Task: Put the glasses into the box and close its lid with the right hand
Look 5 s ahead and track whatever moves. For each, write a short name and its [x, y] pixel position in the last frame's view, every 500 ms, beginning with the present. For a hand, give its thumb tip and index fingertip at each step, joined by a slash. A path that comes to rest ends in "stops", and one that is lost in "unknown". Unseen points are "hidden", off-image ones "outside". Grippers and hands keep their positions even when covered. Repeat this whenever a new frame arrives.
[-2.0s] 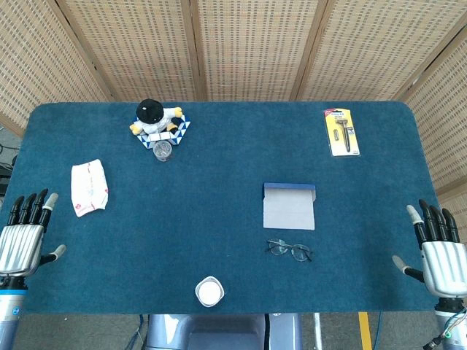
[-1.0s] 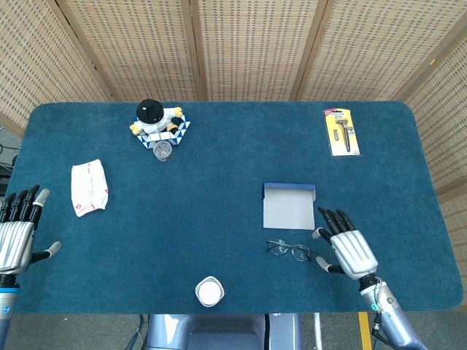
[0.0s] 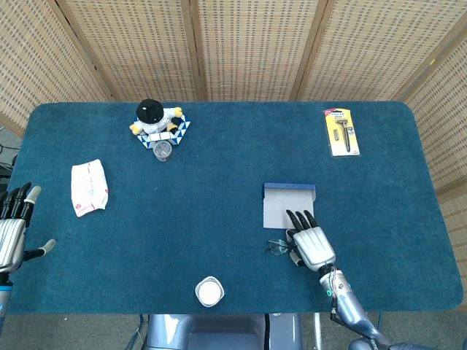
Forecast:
thin-framed glasses: [290, 250] [290, 251] [290, 250] [289, 243] [287, 217] [288, 204] [289, 200] stops
left robot hand: [54, 241]/[39, 187] [54, 241]/[39, 187] [54, 241]/[38, 187] [53, 241]/[38, 187] [52, 238]/[36, 184] [50, 236]/[32, 182] [49, 236]/[30, 182] stops
right robot hand: [291, 252]/[289, 241] [291, 252]/[289, 243] [291, 250]/[290, 244] [290, 245]/[289, 238] [290, 219]/[287, 212] [290, 207]/[287, 201] [291, 203]/[288, 195] [292, 199]/[288, 185] [290, 204]/[284, 178] [285, 216]/[277, 190] [283, 228]/[272, 210]

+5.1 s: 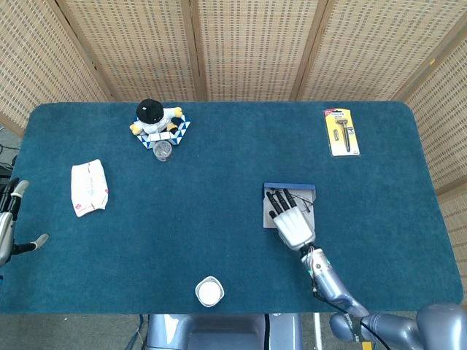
thin-framed glasses: [293, 199] [293, 199] [293, 199] [293, 195] [294, 190] [293, 185] [294, 187] [295, 201] [298, 222] [300, 226] [301, 221]
blue folding glasses box: [289, 206] [289, 206] [289, 206] [290, 201] [291, 194] [291, 188] [292, 190] [294, 203] [297, 222] [299, 226] [300, 221]
right robot hand: [283, 230]/[271, 214] [285, 229]/[273, 213] [285, 230]/[272, 215] [286, 225]/[274, 212] [287, 216]/[277, 203] [290, 205]/[282, 191] [291, 206]/[284, 191] [295, 218]/[287, 206] [299, 235]/[291, 224] [299, 238]/[291, 227] [297, 231]/[288, 222]

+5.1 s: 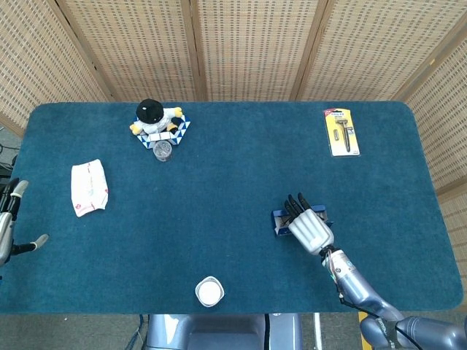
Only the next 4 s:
blue folding glasses box: [301, 220] [301, 214] [301, 209] [301, 207] [301, 207] [301, 207] [302, 209] stops
right robot hand: [296, 230]/[287, 221] [296, 222]/[288, 211] [296, 215]/[288, 202] [295, 212]/[285, 193] [296, 213]/[284, 189] [299, 218]/[284, 195] [301, 221]/[286, 196] [308, 226]/[294, 195] [321, 229]/[306, 184]

